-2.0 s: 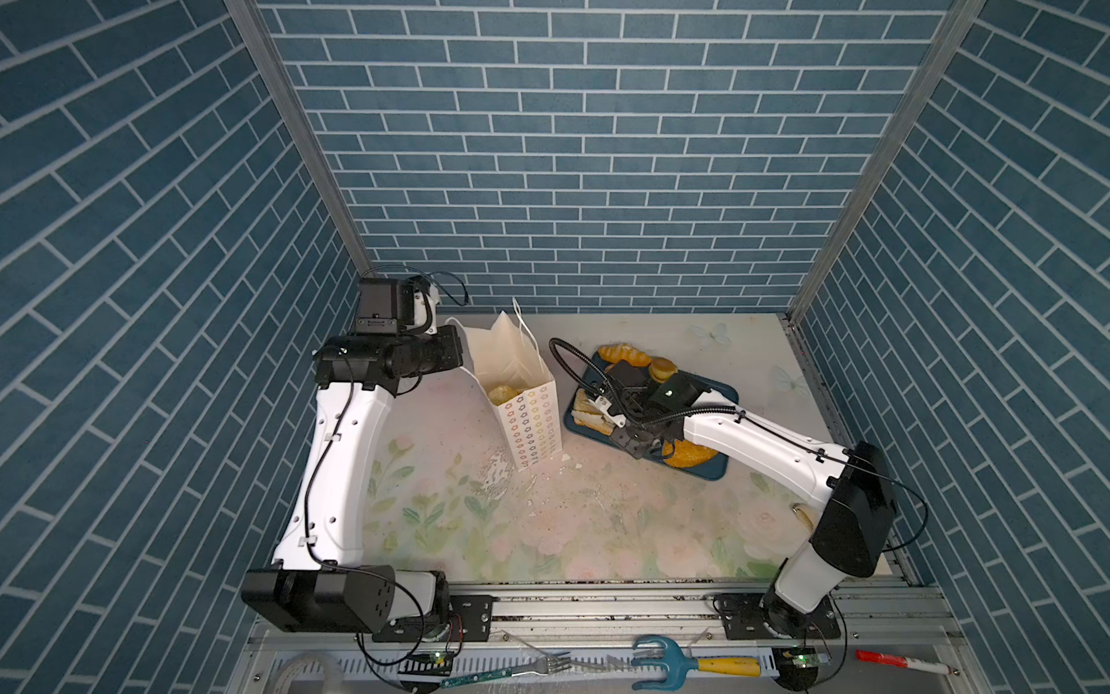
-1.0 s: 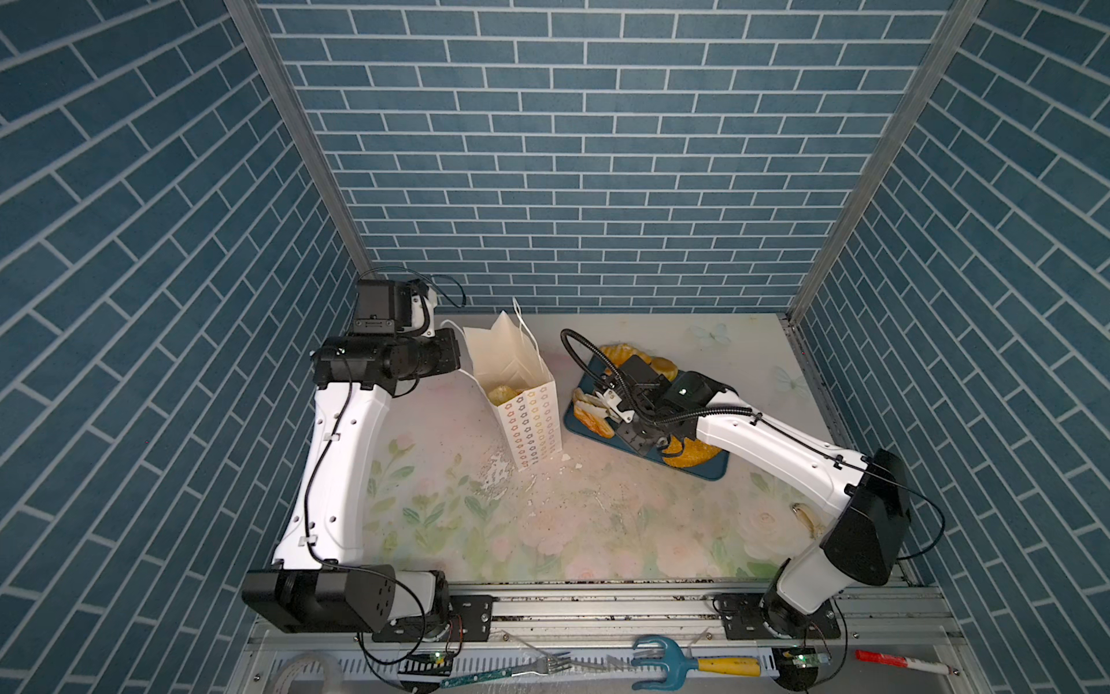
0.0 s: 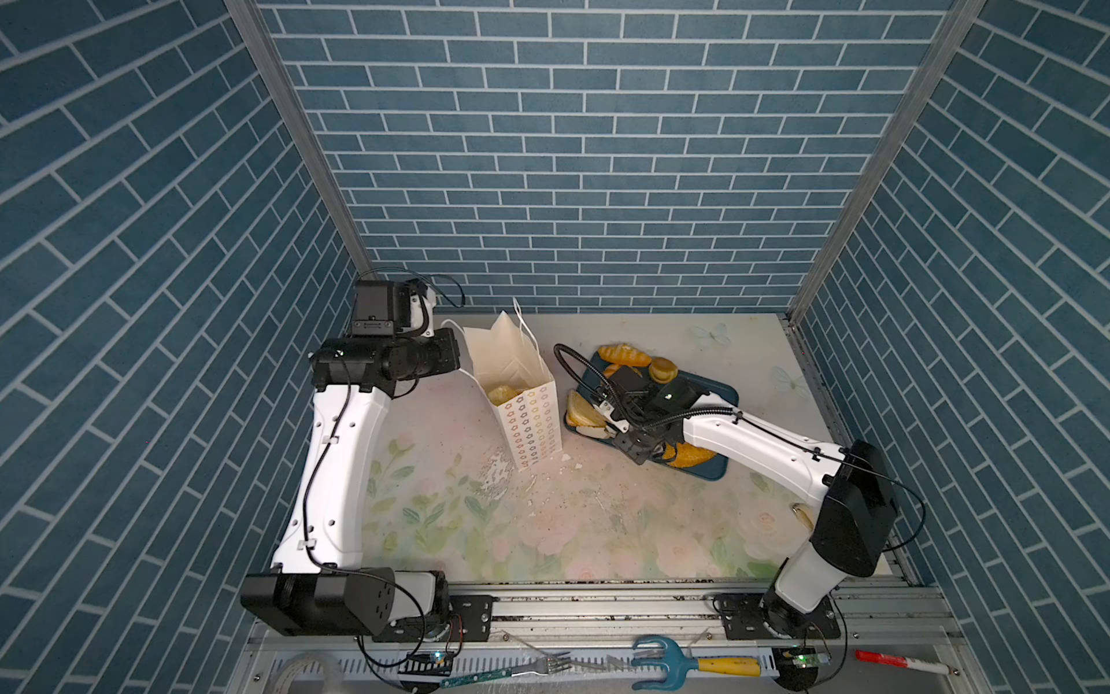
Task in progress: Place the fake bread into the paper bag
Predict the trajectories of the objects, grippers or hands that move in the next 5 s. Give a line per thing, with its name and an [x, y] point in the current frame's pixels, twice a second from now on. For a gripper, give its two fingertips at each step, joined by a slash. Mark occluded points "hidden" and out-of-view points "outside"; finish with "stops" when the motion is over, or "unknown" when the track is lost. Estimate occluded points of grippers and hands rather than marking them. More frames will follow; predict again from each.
long oval bread roll: [586, 420] [590, 418] [595, 394] [582, 311] [544, 282] [500, 336] [508, 358] [515, 382] stops
robot's right gripper: [630, 444]/[639, 433] [635, 443]/[641, 435] [645, 430]/[652, 422] [656, 383]/[666, 375] [618, 340]/[627, 331] [587, 396]/[594, 387] [584, 398]/[591, 390] [582, 385]/[592, 373] [606, 355]/[616, 344] [679, 369]/[691, 362] [652, 404]/[662, 400]

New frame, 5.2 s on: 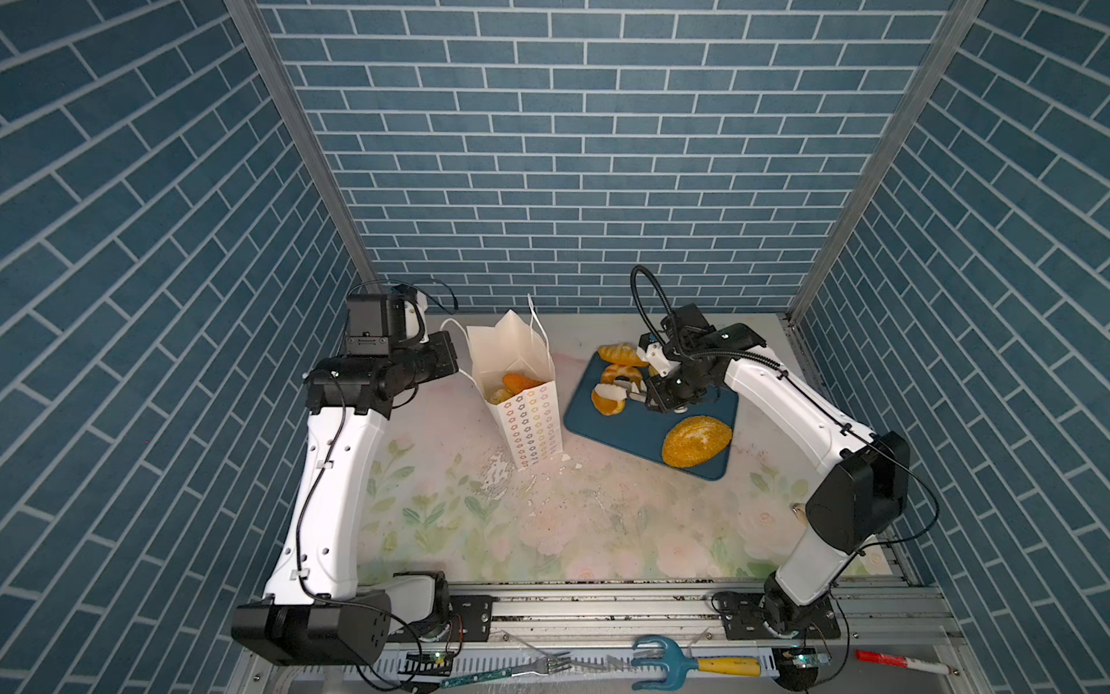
round flat bread: [607, 399] [607, 400] [604, 402] [611, 394] [560, 352] [514, 330] [513, 369] [513, 384] stops
robot's right gripper: [649, 406]/[659, 402] [654, 404]/[666, 399] [649, 412]/[660, 408] [655, 411]/[663, 408] [658, 329]/[668, 322] [595, 373]/[602, 362] [577, 388]/[584, 378] [580, 382]/[590, 367] [618, 346]/[630, 332] [682, 346]/[697, 336] [667, 366]/[680, 355]

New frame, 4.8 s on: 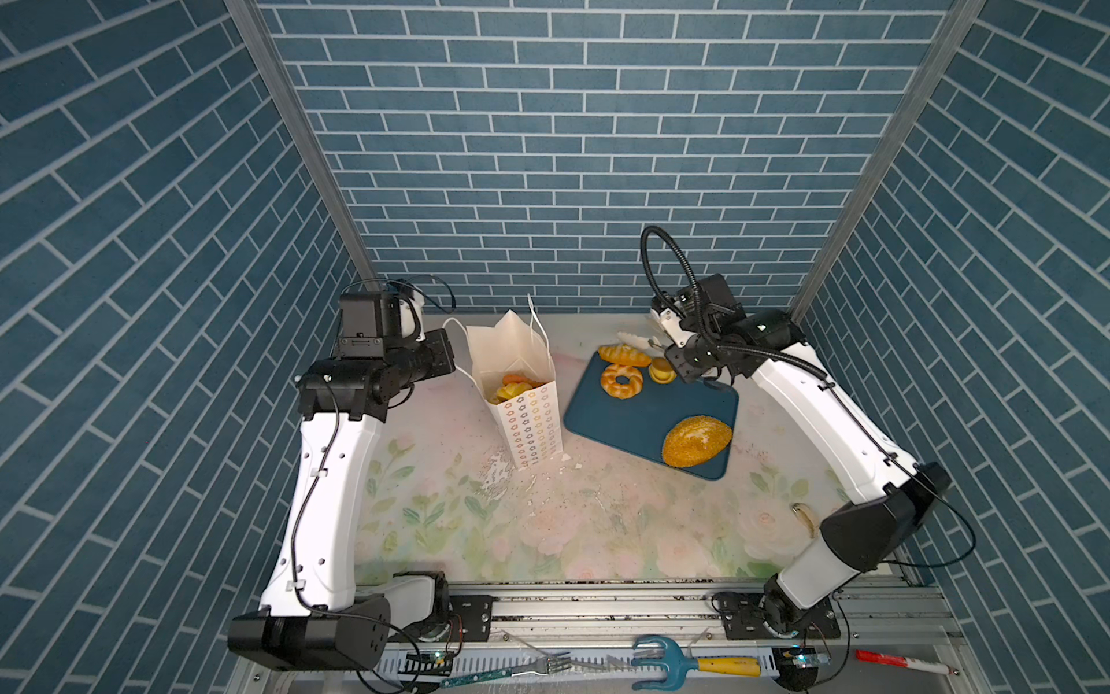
croissant: [624, 356] [624, 356] [624, 356] [619, 356] [617, 357] [626, 309] [555, 264] [510, 309] [510, 334] [513, 360] [503, 383]
robot's right gripper: [674, 360]/[687, 349] [668, 362]/[681, 350] [657, 363]/[671, 351] [655, 371]/[663, 364] [656, 371]/[664, 364] [669, 336]/[679, 329] [632, 316]/[642, 307] [584, 354]/[592, 346] [572, 372]/[581, 365] [557, 379]/[571, 369] [559, 370]/[572, 358]

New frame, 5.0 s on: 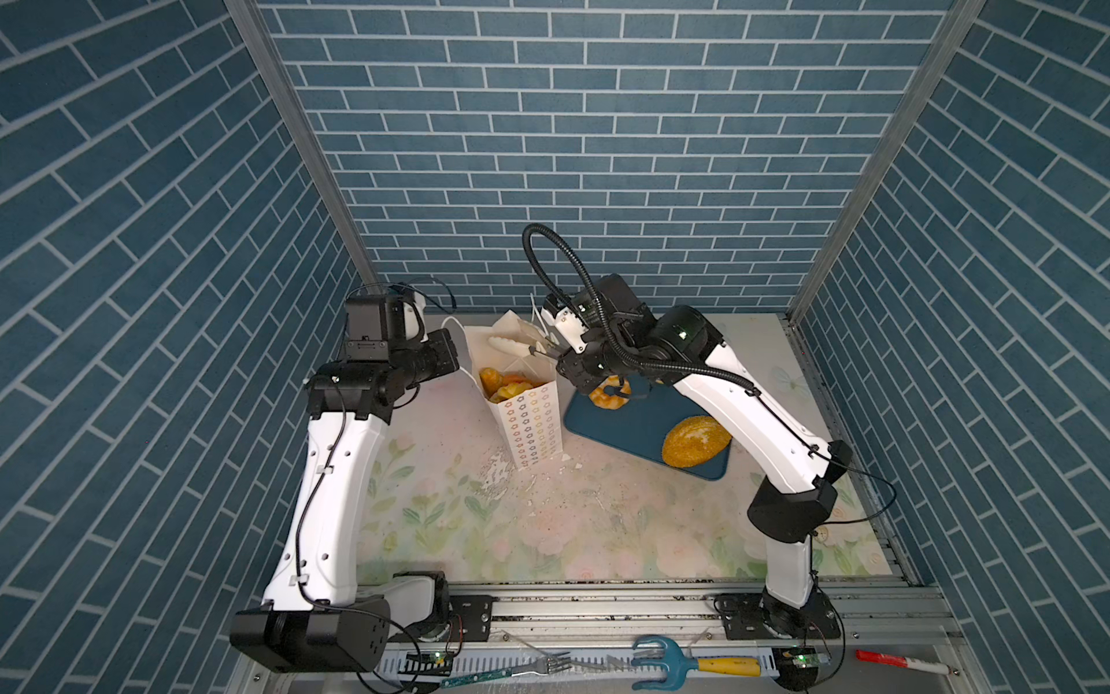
small round bun: hidden [663, 370] [663, 370] [661, 370] [661, 370] [661, 370] [635, 319] [578, 289] [515, 321] [514, 335] [520, 361]
robot's right gripper: [559, 370]/[572, 358] [626, 318]/[643, 305] [692, 362]/[710, 355] [683, 379]/[700, 377] [671, 384]/[688, 382] [671, 390]/[683, 389] [678, 370]/[690, 368] [635, 340]/[645, 332] [576, 364]/[585, 354] [565, 365]/[573, 356] [560, 365]/[573, 350]

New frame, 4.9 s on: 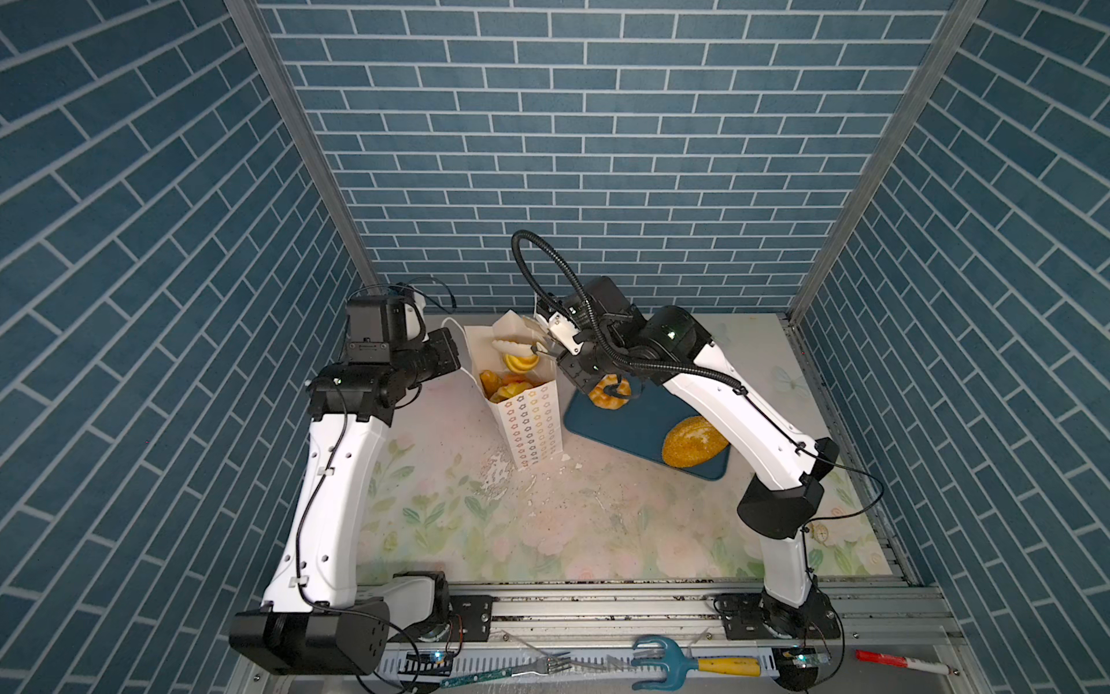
ring-shaped bread: [609, 390] [609, 390] [609, 390] [609, 390] [609, 390] [609, 391] [611, 393] [613, 394] [615, 392] [622, 366] [626, 310]
robot's right gripper: [561, 367]/[574, 353] [568, 354]/[581, 340] [657, 313]/[673, 301] [666, 368]/[681, 362] [654, 391]/[668, 385] [649, 401]/[662, 396] [650, 398]/[659, 394] [655, 400]/[665, 396] [652, 403]/[662, 398] [657, 393]/[666, 389] [683, 347]/[694, 343]

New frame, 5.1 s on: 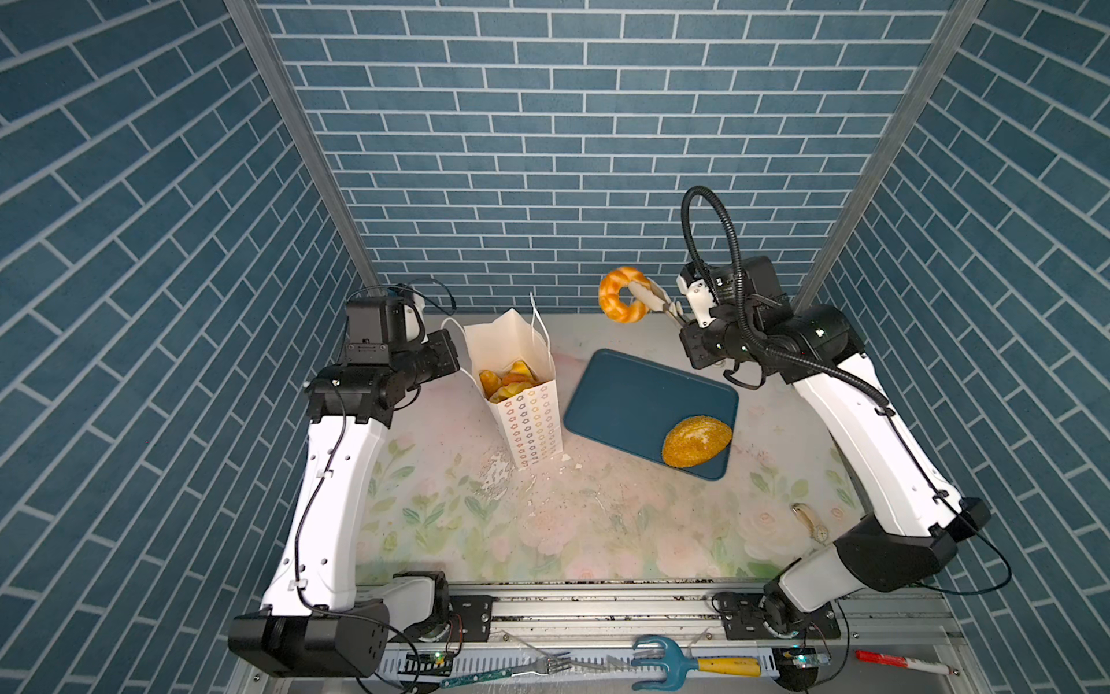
ring-shaped bread: [626, 295] [529, 286] [506, 331] [508, 367] [510, 376] stops
large oval seeded loaf: [696, 441] [696, 441] [696, 441] [696, 441] [696, 441] [696, 441] [696, 441] [678, 431] [657, 420] stops
robot's right gripper: [682, 337]/[693, 332] [621, 317]/[631, 308] [576, 364]/[583, 353] [572, 383]/[581, 367] [579, 343]/[592, 326] [688, 332]/[707, 323] [740, 438]/[759, 436] [712, 445]/[730, 446] [688, 412]/[703, 411] [680, 428]/[699, 430] [666, 430]/[685, 434]

